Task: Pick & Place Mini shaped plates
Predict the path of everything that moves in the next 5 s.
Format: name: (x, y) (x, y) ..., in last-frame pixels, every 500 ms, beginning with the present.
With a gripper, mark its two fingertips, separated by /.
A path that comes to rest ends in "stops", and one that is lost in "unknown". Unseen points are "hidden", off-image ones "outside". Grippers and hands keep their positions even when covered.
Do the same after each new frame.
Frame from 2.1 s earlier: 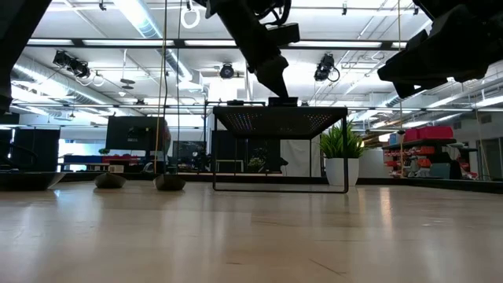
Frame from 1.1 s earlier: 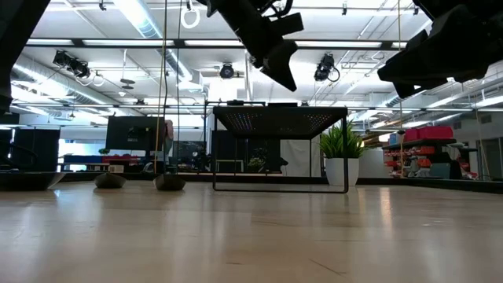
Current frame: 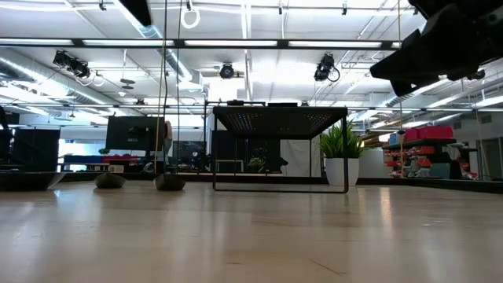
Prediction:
dark teardrop mini plate: hidden hidden hidden hidden hidden (195, 79) (216, 108) (242, 144) (275, 176) (298, 191) (304, 193)
robot's left gripper: (151, 31)/(151, 31) outside outside outside outside (142, 92)/(142, 91) (256, 46)/(256, 46) (270, 119)/(270, 118) (292, 184)/(293, 183) (304, 190)/(312, 188) (247, 117)/(255, 102)
robot's right gripper: (373, 72)/(372, 73) (361, 74)/(360, 75) (359, 68)/(358, 69) (359, 68)/(358, 69) (359, 68)/(358, 69) (361, 68)/(360, 69) (353, 33)/(341, 48) (351, 38)/(329, 56) (429, 85)/(399, 99) (460, 136)/(430, 145) (384, 93)/(363, 107)

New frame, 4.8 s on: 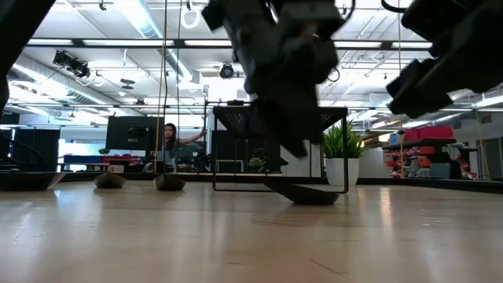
dark teardrop mini plate: (304, 193) (304, 193) (304, 193) (320, 126) (336, 59) (339, 19) (302, 81) hidden hidden hidden hidden
robot's left gripper: (302, 157)/(316, 143) (190, 85)/(191, 79) (195, 153)/(202, 153) (205, 145)/(214, 145) (207, 144)/(217, 144) (211, 141)/(221, 141) (223, 149)/(234, 149) stops
robot's right gripper: (420, 96)/(394, 113) (328, 138)/(313, 144) (312, 170)/(296, 169) (305, 194)/(297, 192) (333, 115)/(332, 115) (340, 7)/(340, 6) (299, 84)/(299, 84) (297, 109)/(296, 109) (300, 113)/(299, 112) (302, 115)/(300, 111) (311, 99)/(309, 97)

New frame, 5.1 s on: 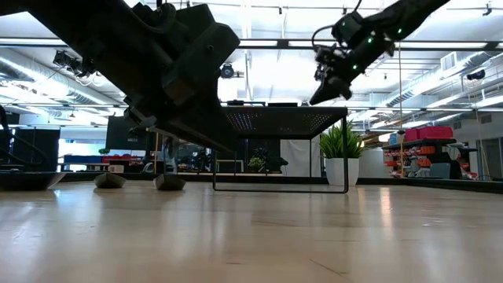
dark leaf-shaped mini plate: (28, 181) (28, 181) (28, 181) (28, 181) (28, 181) (28, 181) (29, 181) (35, 181) (41, 181) (89, 158) (227, 77)
robot's left gripper: (226, 148)/(237, 147) (226, 148)/(237, 147) (226, 147)/(237, 146) (226, 147)/(237, 146) (181, 132)/(185, 131) (102, 87)/(102, 90) (41, 134)/(41, 142) (18, 171)/(3, 182) (22, 177)/(18, 180) (53, 160)/(52, 159) (214, 18)/(214, 18)
robot's right gripper: (310, 102)/(310, 101) (308, 120)/(308, 120) (306, 118)/(306, 118) (306, 109)/(306, 109) (315, 39)/(315, 39) (392, 27)/(392, 27) (386, 57)/(385, 57) (381, 48)/(381, 48) (381, 48)/(381, 48) (383, 47)/(382, 47) outside

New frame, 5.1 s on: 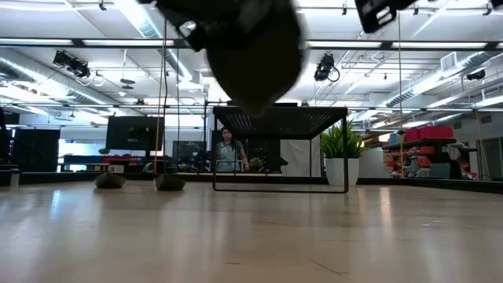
dark leaf-shaped mini plate: (255, 60) (307, 9) (315, 15) (337, 6) (317, 31) (264, 83) (266, 96) (267, 105) hidden hidden hidden
robot's left gripper: (232, 12)/(232, 11) outside outside outside (178, 66)/(172, 65) (177, 116)/(178, 115) (190, 118)/(192, 118) (190, 118)/(192, 118) (190, 118)/(193, 117) (183, 124)/(184, 123) (128, 107)/(124, 112)
robot's right gripper: outside outside outside outside outside (265, 76)/(265, 76) (266, 99)/(266, 99) (272, 109)/(271, 108) (279, 111)/(273, 106) (289, 37)/(288, 40) (360, 52)/(352, 57)

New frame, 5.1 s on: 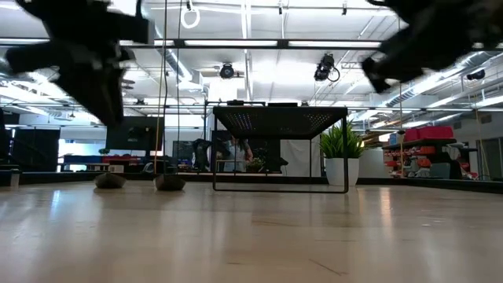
dark teardrop mini plate: (169, 182) (169, 182) (177, 167) (186, 147) (196, 127) (255, 36) (274, 19) (282, 25) (296, 41) (310, 57) (301, 85)
robot's left gripper: (122, 122)/(115, 127) (159, 165)/(149, 173) (164, 179)/(156, 185) (162, 182)/(162, 183) (196, 119)/(196, 119) outside outside outside outside (252, 64)/(246, 55) (256, 67)/(253, 61)
robot's right gripper: (379, 67)/(371, 72) (386, 35)/(381, 40) (372, 34)/(369, 39) (372, 34)/(368, 39) (398, 1)/(391, 7) outside outside outside (372, 24)/(370, 25) (342, 50)/(342, 50) (296, 87)/(296, 87)

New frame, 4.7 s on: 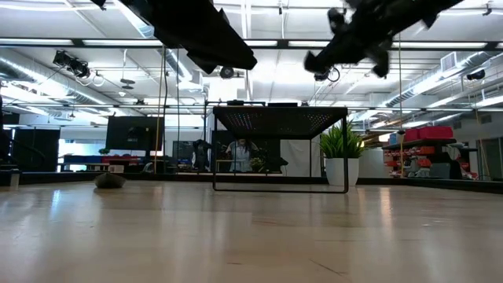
dark teardrop mini plate: (316, 64) (299, 95) hidden hidden hidden hidden hidden hidden hidden hidden hidden
robot's left gripper: (253, 63)/(248, 55) (257, 68)/(255, 63) (257, 68)/(255, 63) (257, 68)/(254, 62) (257, 67)/(254, 61) (263, 60)/(260, 53) (264, 58)/(261, 51) (265, 58)/(262, 51) (265, 57)/(263, 51) (216, 80)/(218, 76) (93, 143)/(90, 146)
robot's right gripper: (316, 61)/(316, 61) (291, 101)/(290, 101) (294, 108)/(294, 107) (300, 116)/(298, 113) (307, 101)/(304, 98) (307, 107)/(307, 107) (304, 113)/(304, 113) (291, 111)/(291, 111) (293, 110)/(293, 110) (297, 50)/(297, 50) (380, 40)/(380, 41)

